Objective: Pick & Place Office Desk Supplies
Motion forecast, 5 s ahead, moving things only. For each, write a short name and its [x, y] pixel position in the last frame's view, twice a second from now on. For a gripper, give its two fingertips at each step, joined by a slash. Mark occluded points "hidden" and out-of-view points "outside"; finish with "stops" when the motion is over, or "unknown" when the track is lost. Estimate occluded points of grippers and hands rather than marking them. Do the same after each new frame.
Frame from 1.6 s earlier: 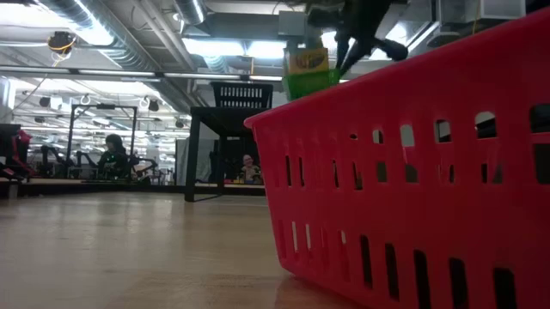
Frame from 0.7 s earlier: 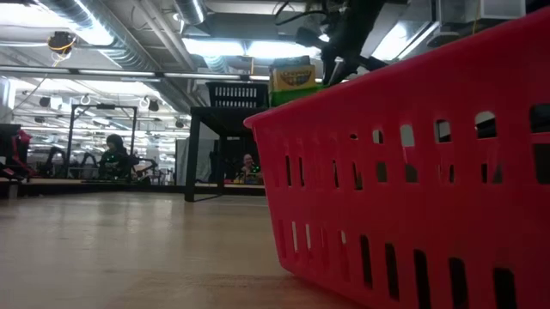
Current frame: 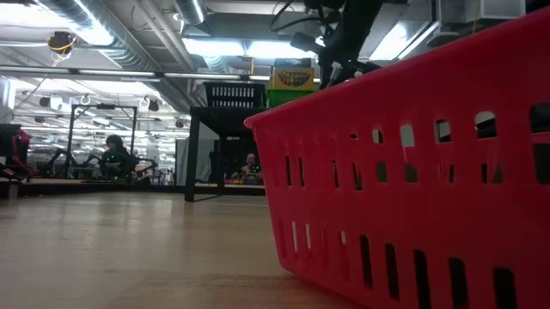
robot's right gripper: [314, 104]/[315, 104] [314, 104]/[315, 104] [313, 104]/[314, 104] [311, 102]/[312, 103] [309, 101]/[315, 104] [308, 76]/[326, 87] [319, 10]/[333, 28] outside outside outside outside

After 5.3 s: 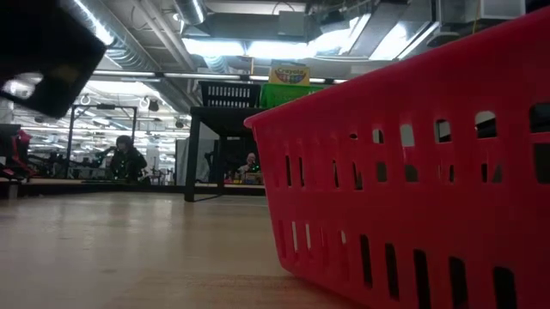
red plastic basket: [421, 180] [421, 180] [421, 180] [421, 180] [421, 180] [418, 179] [405, 133] [400, 63] [395, 6] [383, 21] [370, 54]
robot's left gripper: outside [65, 73]/outside [47, 79]/outside [43, 83]/outside [33, 81]/outside [33, 81]/outside [32, 81]/outside [26, 81]/outside [23, 82]/outside [24, 83]/outside [3, 80]/outside
robot's right gripper: outside outside [413, 13]/[427, 61] [499, 64]/[510, 110] [522, 133]/[534, 164] [516, 145]/[521, 155] [484, 130]/[485, 131] outside outside/[391, 0] [392, 33]/[392, 34] [378, 59]/[379, 59]

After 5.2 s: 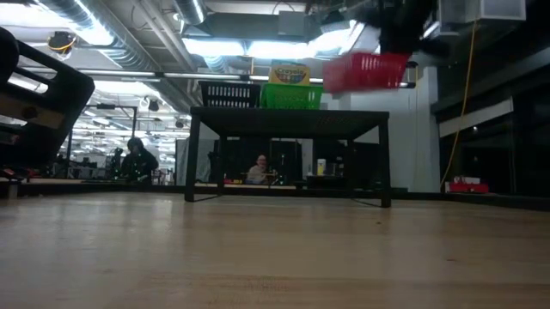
red plastic basket: [365, 73] [359, 94] [358, 94] [355, 95] [352, 96] [349, 97] [344, 89] [352, 95] [352, 96] [350, 94] [347, 93]
robot's left gripper: outside [18, 128]/outside [75, 132]/outside stops
robot's right gripper: [373, 80]/[373, 81] [367, 112]/[368, 112] [365, 112]/[365, 112] [359, 118]/[359, 118] [356, 117]/[357, 118] [344, 102]/[354, 108] [336, 76]/[349, 86] [347, 96]/[361, 103] [344, 101]/[357, 109] [339, 98]/[351, 106] [356, 109]/[369, 114]

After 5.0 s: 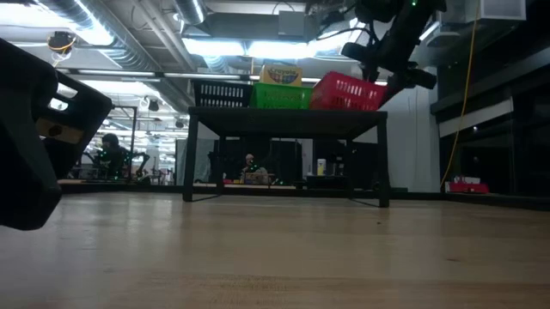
robot's left gripper: [72, 130]/outside [76, 133]/outside [77, 133]/outside [77, 133]/outside [100, 158]/outside outside outside outside outside outside [72, 4]/outside
robot's right gripper: [356, 109]/[369, 114] [352, 107]/[365, 113] [349, 102]/[362, 109] [356, 67]/[368, 73] outside outside outside outside outside outside outside

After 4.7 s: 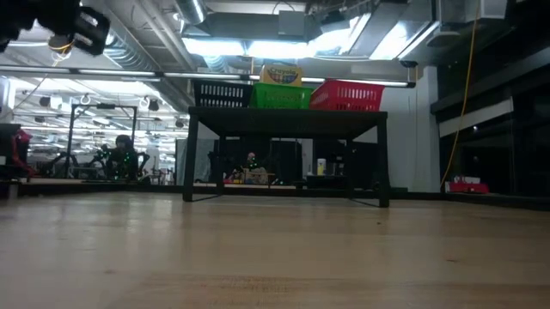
robot's left gripper: outside [71, 12]/outside [79, 38]/[48, 20] [78, 51]/[47, 35] stops

